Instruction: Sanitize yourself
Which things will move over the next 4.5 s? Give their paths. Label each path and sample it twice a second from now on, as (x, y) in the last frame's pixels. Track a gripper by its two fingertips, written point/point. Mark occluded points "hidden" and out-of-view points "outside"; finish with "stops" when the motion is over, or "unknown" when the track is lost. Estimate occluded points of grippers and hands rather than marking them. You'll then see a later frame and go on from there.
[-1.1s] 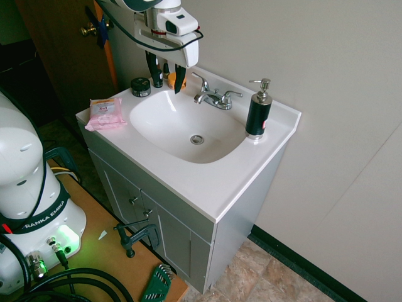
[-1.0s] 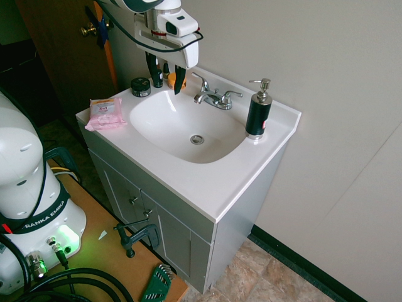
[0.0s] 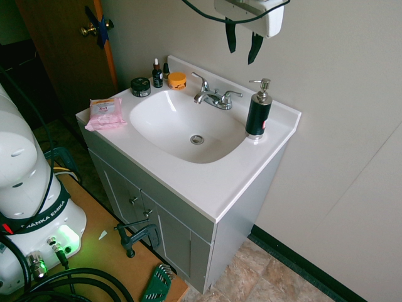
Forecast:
gripper: (250, 62)/(231, 49) (266, 67)/(253, 57) (266, 74)/(262, 71) (270, 73)/(270, 73) (266, 79)/(266, 79) (266, 83)/(266, 83) (265, 59)/(265, 59) (234, 38)/(234, 38) (218, 55)/(212, 52) unknown

